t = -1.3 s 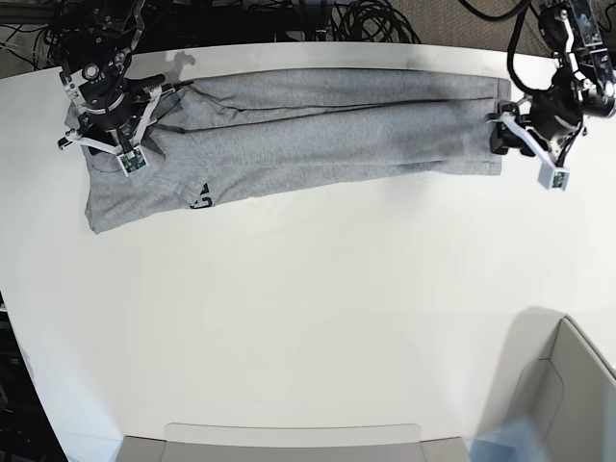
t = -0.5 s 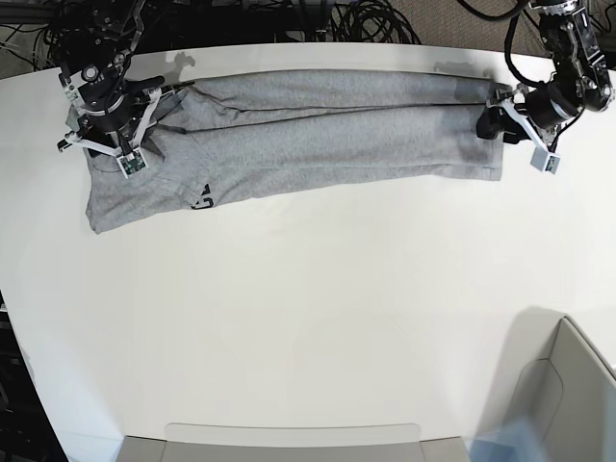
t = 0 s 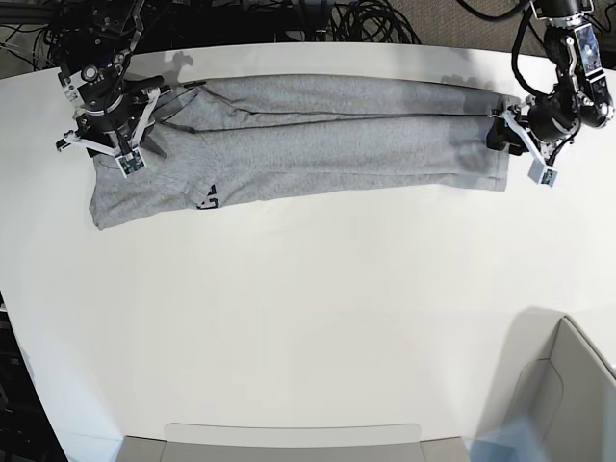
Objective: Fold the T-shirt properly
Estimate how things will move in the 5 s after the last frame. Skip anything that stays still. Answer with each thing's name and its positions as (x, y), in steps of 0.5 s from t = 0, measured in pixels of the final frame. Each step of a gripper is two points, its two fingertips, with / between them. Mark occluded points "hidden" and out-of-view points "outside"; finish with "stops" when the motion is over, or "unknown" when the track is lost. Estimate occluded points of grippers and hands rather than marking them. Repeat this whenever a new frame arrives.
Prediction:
grey printed T-shirt: (276, 142) (278, 140) (280, 138) (282, 136) (290, 135) (291, 137) (293, 140) (294, 141) (296, 145) (317, 146) (337, 142)
robot's left gripper: (486, 115)/(470, 108) (471, 112)/(469, 111) (512, 114)/(494, 107) (518, 114)/(499, 106) (538, 128)/(518, 119) (520, 115)/(501, 109) (488, 109)/(477, 103) (480, 104)/(477, 102) (505, 125)/(502, 124) (540, 132)/(538, 132) (552, 134)/(549, 133)

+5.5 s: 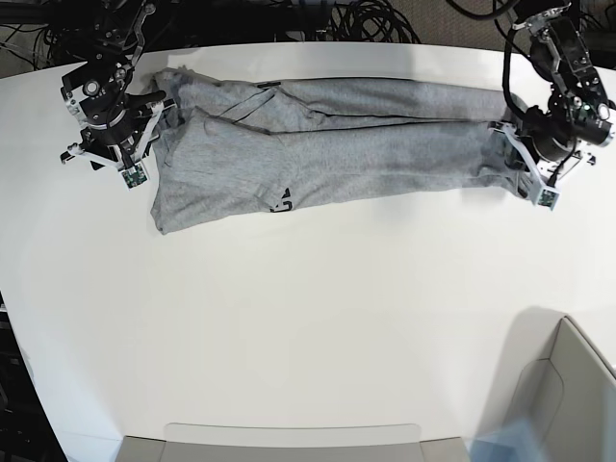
grey printed T-shirt: (324, 143) (310, 144) (305, 144) (300, 144) (296, 144) (296, 144) (296, 144) (295, 144) (295, 144) (302, 143) (312, 141)
robot's left gripper: (519, 153)/(516, 152) (428, 145)/(425, 142) (365, 132)/(362, 130) (358, 133)/(355, 131) (335, 139)/(325, 131) (398, 155)/(397, 154) (347, 109)/(346, 109) (338, 94)/(337, 94) stops
robot's right gripper: (135, 156)/(116, 163) (137, 152)/(118, 160) (137, 152)/(118, 160) (137, 152)/(118, 160) (138, 149)/(119, 157) (138, 151)/(119, 158) (137, 177)/(117, 184) (147, 192)/(126, 196) (117, 156)/(101, 155) (167, 167)/(153, 168) (222, 166)/(210, 167)

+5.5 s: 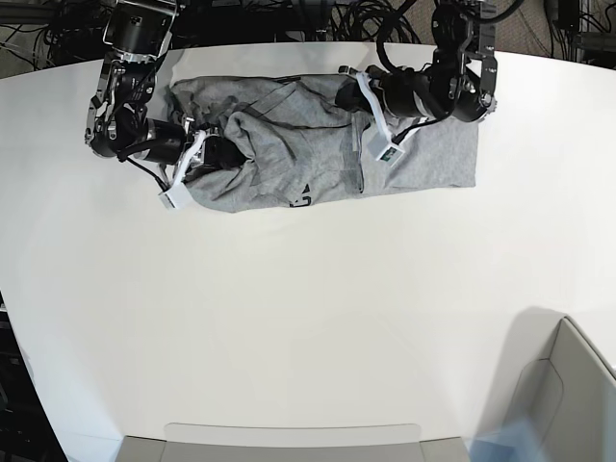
grey printed T-shirt: (322, 140) (300, 151) (277, 163) (276, 167) (303, 160) (316, 154) (318, 150) (314, 150) (310, 149) (310, 148) (316, 145)
robot's left gripper: (338, 94)/(337, 94) (315, 106)/(314, 105) (395, 105)/(394, 105) (411, 108)/(411, 108) (412, 111)/(411, 110) (410, 110)/(409, 110) (410, 109)/(409, 109) (409, 109)/(408, 109) (374, 146)/(374, 145) (298, 159)/(298, 159) (407, 136)/(406, 136)
robot's right gripper: (238, 152)/(235, 153) (154, 175)/(152, 175) (129, 214)/(126, 214) (234, 221)/(231, 221) (304, 186)/(300, 187) (341, 153)/(337, 155) (343, 160)/(310, 173) (386, 147)/(356, 172) (234, 234)/(234, 234) (159, 184)/(159, 184) (155, 183)/(155, 183)

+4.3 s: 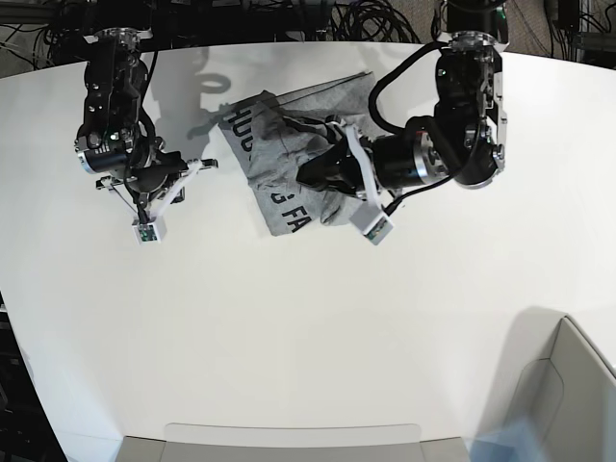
grey printed T-shirt: (308, 149) (313, 146) (317, 144) (318, 142) (318, 141) (318, 166) (318, 189) (315, 197) (319, 202) (328, 208) (337, 213)
robot's left gripper: (304, 165)/(304, 165) (356, 135)/(355, 135) (408, 150)/(408, 150) (349, 100)/(349, 100) (344, 75)/(343, 75) (395, 138)/(394, 137) (365, 216)/(364, 216) (360, 242)/(360, 242) (320, 143)/(320, 142) (384, 179)/(383, 178) (322, 213)/(322, 213)
robot's right gripper: (176, 197)/(176, 198) (153, 182)/(152, 182) (156, 184)/(155, 184) (197, 205)/(197, 205) (242, 215)/(242, 215) (240, 170)/(239, 170) (298, 126)/(298, 126) (187, 183)/(187, 183) (226, 167)/(226, 167) (221, 161)/(221, 161) (132, 154)/(132, 154)

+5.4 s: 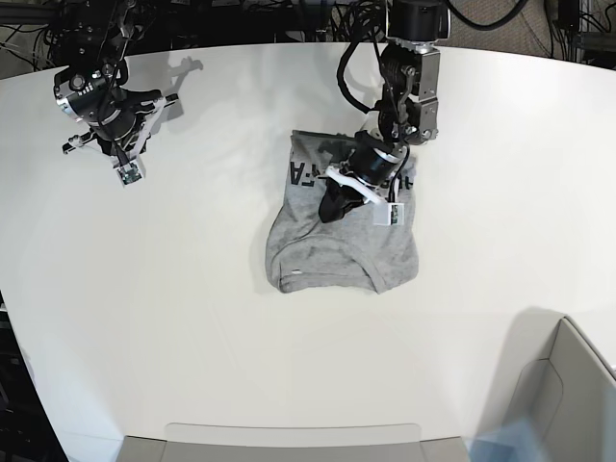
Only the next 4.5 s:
grey printed T-shirt: (345, 218) (420, 230) (471, 227) (478, 213) stops
robot's left gripper: (319, 202)/(319, 202) (412, 202)/(412, 202) (456, 205)/(456, 205) (490, 221)/(490, 221) (504, 121)/(504, 121) (497, 40)/(496, 40) outside outside outside outside
robot's right gripper: (135, 150)/(135, 150) (137, 150)/(137, 150) (144, 150)/(143, 150) (142, 152)/(141, 152) (143, 112)/(142, 112) (164, 33)/(164, 33) outside outside outside outside

